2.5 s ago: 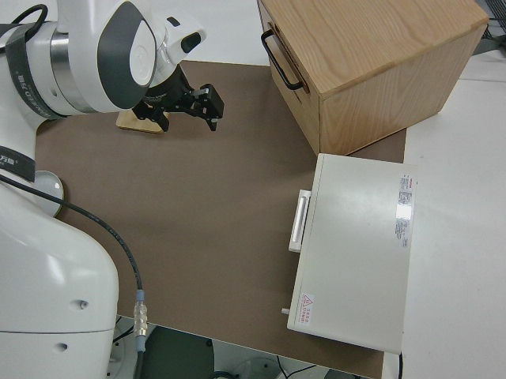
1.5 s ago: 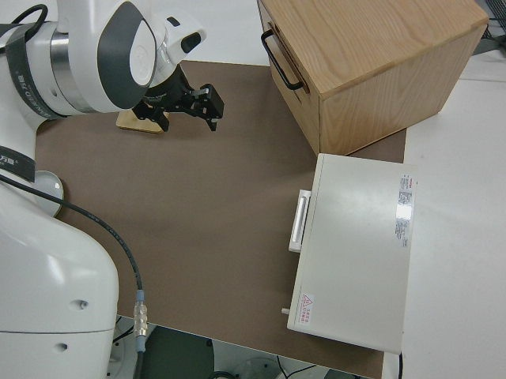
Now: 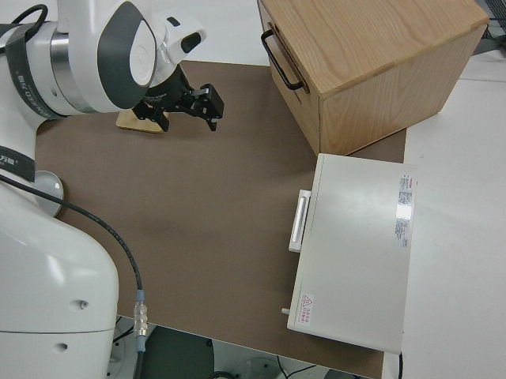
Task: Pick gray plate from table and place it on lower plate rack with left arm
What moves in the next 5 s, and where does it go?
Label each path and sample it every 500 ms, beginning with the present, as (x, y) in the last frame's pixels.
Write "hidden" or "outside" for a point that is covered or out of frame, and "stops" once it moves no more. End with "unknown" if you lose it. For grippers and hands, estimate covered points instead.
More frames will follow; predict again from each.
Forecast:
gray plate: (38, 196) (38, 196) (38, 196) (38, 195) (38, 194) (38, 192) (30, 189) (20, 184) hidden hidden hidden

